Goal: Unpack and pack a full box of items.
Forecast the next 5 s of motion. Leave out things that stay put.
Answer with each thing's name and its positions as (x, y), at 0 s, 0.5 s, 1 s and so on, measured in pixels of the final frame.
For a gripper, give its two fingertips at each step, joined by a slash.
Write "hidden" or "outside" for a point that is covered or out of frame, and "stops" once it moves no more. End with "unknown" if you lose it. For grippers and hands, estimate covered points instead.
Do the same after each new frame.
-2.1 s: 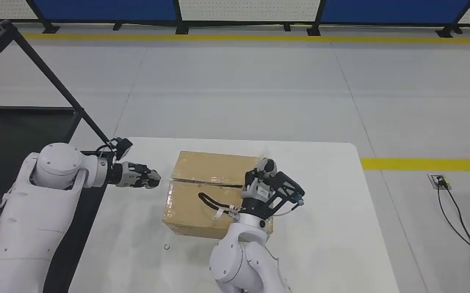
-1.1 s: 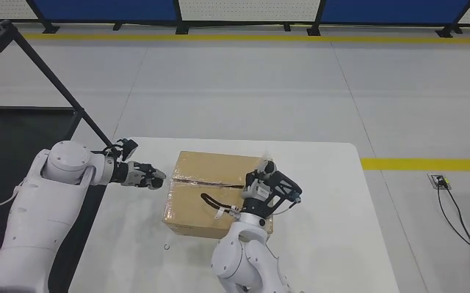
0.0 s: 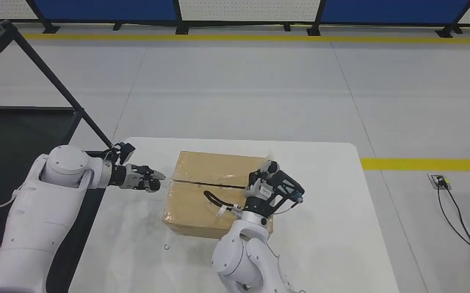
robot's left gripper: (159, 185)/(167, 174) (158, 185)/(166, 175) (157, 183)/(165, 172) (148, 171)/(154, 157) (136, 158)/(137, 138) (148, 151)/(148, 151) (164, 156)/(165, 156) (181, 171)/(181, 171) (183, 173)/(184, 172) (186, 174)/(186, 174) (187, 174)/(187, 173)
robot's right gripper: (269, 159)/(270, 159) (272, 159)/(273, 159) (274, 159)/(274, 160) (273, 160)/(273, 160) (274, 160)/(275, 160) (276, 161)/(276, 161) (273, 162)/(274, 162) (273, 163)/(273, 164) (273, 167)/(273, 168) (274, 170)/(274, 170) (275, 174)/(276, 174)

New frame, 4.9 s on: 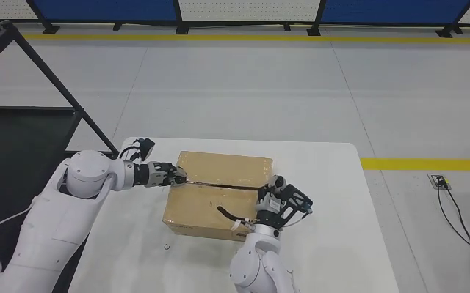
robot's right gripper: (275, 174)/(275, 174) (276, 176)/(277, 177) (273, 172)/(282, 180) (273, 171)/(284, 179) (270, 171)/(284, 180) (270, 170)/(286, 181) (270, 170)/(287, 182) (272, 169)/(293, 185) (277, 162)/(303, 188) (273, 162)/(300, 186) (280, 167)/(301, 184)

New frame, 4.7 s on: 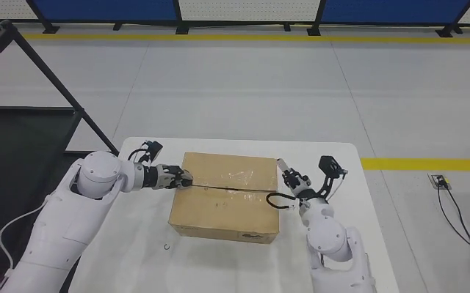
robot's left gripper: (193, 177)/(193, 177) (195, 177)/(195, 177) (196, 179)/(196, 179) (196, 180)/(196, 179) (196, 180)/(196, 180) (196, 182)/(196, 181) (195, 182)/(195, 182) (196, 182)/(196, 182) (196, 183)/(196, 182) (183, 159)/(184, 159) (146, 156)/(146, 156)
robot's right gripper: (277, 159)/(300, 180) (280, 164)/(301, 181) (278, 172)/(293, 183) (278, 177)/(281, 179) (280, 179)/(281, 179) (287, 182)/(287, 182) (291, 185)/(291, 186) (290, 189)/(290, 189) (296, 182)/(300, 190) (301, 162)/(305, 176) (259, 177)/(272, 188)

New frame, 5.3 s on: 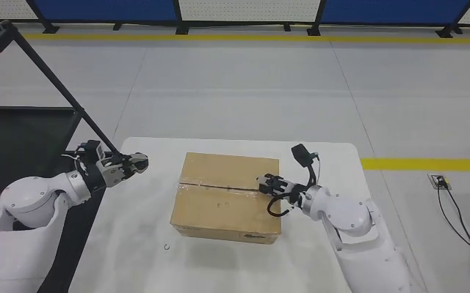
robot's left gripper: (148, 156)/(148, 156) (148, 155)/(148, 155) (145, 157)/(145, 156) (140, 158)/(140, 157) (139, 157)/(139, 157) (144, 154)/(144, 154) (147, 154)/(147, 153) (150, 154)/(150, 154) (150, 161)/(150, 161) (173, 183)/(173, 182) (180, 183)/(180, 183)
robot's right gripper: (255, 176)/(261, 180) (256, 186)/(257, 187) (234, 187)/(234, 187) (206, 188)/(206, 188) (195, 179)/(195, 179) (231, 182)/(231, 182) (272, 180)/(272, 180) (281, 188)/(281, 188) (286, 177)/(286, 177) stops

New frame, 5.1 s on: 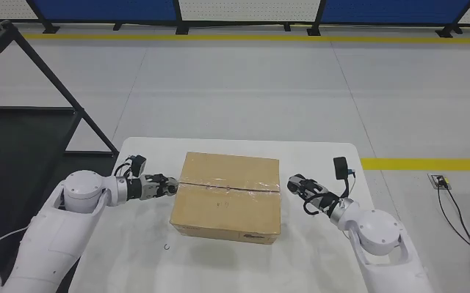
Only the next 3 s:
cardboard box: (227, 198) (228, 198) (228, 198) (224, 197) (220, 196) (216, 196) (214, 196)
clear tape strip: (229, 188) (231, 188) (231, 188) (227, 188) (222, 187) (219, 186) (217, 185)
robot's left gripper: (180, 183)/(180, 183) (181, 184)/(181, 184) (152, 154)/(152, 153) (146, 157)/(146, 157) (139, 160)/(139, 160) (140, 161)/(140, 161) (135, 164)/(135, 164)
robot's right gripper: (289, 177)/(289, 177) (288, 175)/(288, 175) (280, 178)/(281, 179) (260, 181)/(261, 181) (245, 175)/(245, 176) (239, 178)/(239, 178) (220, 174)/(221, 175)

